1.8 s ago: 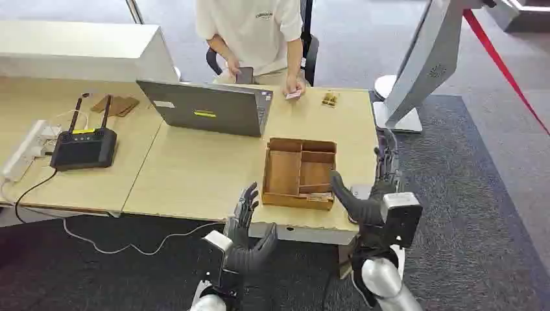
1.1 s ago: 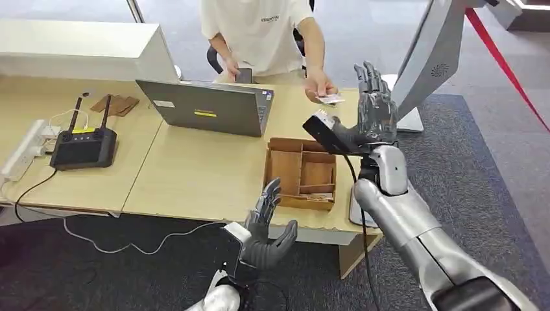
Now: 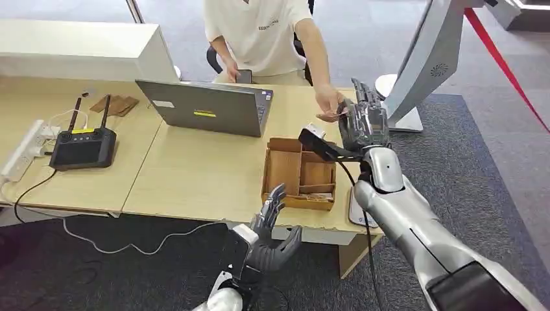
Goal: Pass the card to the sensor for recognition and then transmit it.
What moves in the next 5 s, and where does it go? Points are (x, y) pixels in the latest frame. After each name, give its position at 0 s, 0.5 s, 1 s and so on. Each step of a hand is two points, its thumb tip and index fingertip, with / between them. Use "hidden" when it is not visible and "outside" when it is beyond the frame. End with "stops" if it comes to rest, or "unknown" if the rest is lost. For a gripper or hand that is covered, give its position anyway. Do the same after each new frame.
white ID card: (341, 117) (339, 116) (345, 125) (386, 144) (413, 161) (394, 175) (389, 188) (382, 196) (371, 200) (366, 202) (370, 186)
left robot hand: (299, 228)/(284, 185) (298, 229)/(283, 186) (289, 229)/(270, 188) (285, 229)/(266, 190) (282, 229)/(262, 191) stops
right robot hand: (342, 118)/(340, 107) (339, 121)/(331, 113) (345, 131)/(337, 121) (383, 150)/(376, 139) (409, 167)/(403, 157) (390, 179)/(384, 173) (387, 192)/(382, 186) (381, 200)/(377, 194) (369, 205)/(368, 197) (364, 206)/(364, 198) (370, 191)/(366, 183)
human hand on the right: (334, 111)/(337, 117) (327, 102)/(331, 106) (290, 100)/(295, 107) stops

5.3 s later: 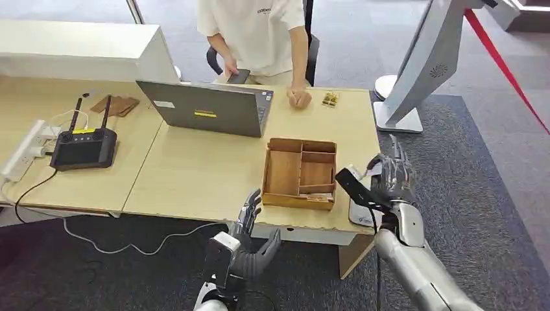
white ID card: (375, 171) (374, 147) (359, 130) (341, 114) (322, 96) (305, 88) (293, 94) stops
left robot hand: (278, 229)/(260, 190) (280, 230)/(262, 192) (288, 231)/(271, 192) (298, 233)/(283, 192) (301, 234)/(286, 192) (298, 233)/(282, 193) (289, 231)/(272, 193) (273, 231)/(254, 191) (267, 229)/(247, 190) stops
right robot hand: (375, 176)/(368, 168) (374, 154)/(365, 145) (360, 136)/(352, 127) (344, 119)/(337, 110) (332, 114)/(335, 82) (329, 116)/(342, 62) (327, 130)/(345, 78) (307, 180)/(336, 133) (306, 198)/(332, 148) (302, 218)/(310, 169) (306, 223)/(310, 174)
human hand on the right: (290, 98)/(297, 107) (311, 104)/(322, 121) (320, 105)/(328, 121) (327, 106)/(330, 117) (318, 95)/(323, 104) (304, 85)/(311, 92) (296, 86)/(302, 91) (285, 87)/(291, 91) stops

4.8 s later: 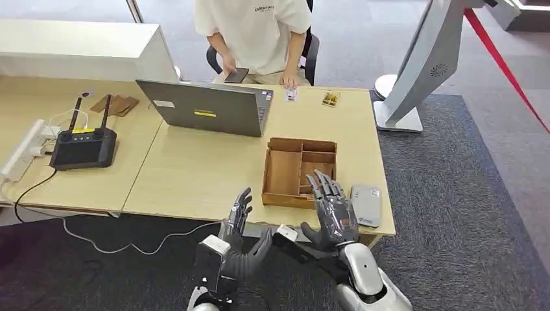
right robot hand: (304, 225)/(308, 176) (309, 219)/(313, 171) (312, 211)/(316, 165) (311, 206)/(314, 160) (310, 207)/(311, 162) (311, 210)/(314, 167) (315, 210)/(321, 167) (317, 207)/(321, 164) (318, 207)/(322, 163) (319, 205)/(322, 165) (320, 199)/(321, 171)

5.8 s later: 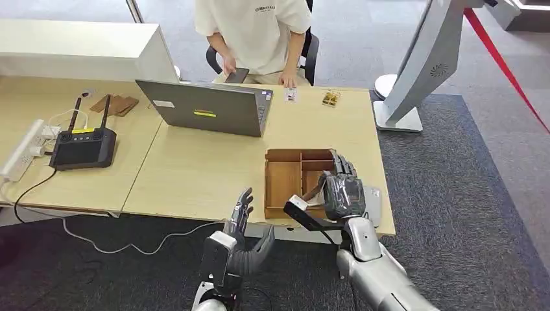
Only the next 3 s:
left robot hand: (272, 226)/(251, 188) (279, 227)/(259, 188) (286, 229)/(267, 189) (291, 229)/(273, 189) stops
right robot hand: (323, 191)/(321, 180) (330, 155)/(326, 145) (337, 120)/(332, 111) (342, 100)/(338, 86) (343, 103)/(347, 76) (345, 106)/(355, 65) (345, 108)/(360, 59)
human hand on the right: (282, 84)/(289, 88) (299, 90)/(305, 98) (317, 96)/(321, 108) (328, 98)/(332, 111) (328, 95)/(334, 103) (328, 92)/(336, 95) (328, 90)/(338, 90)

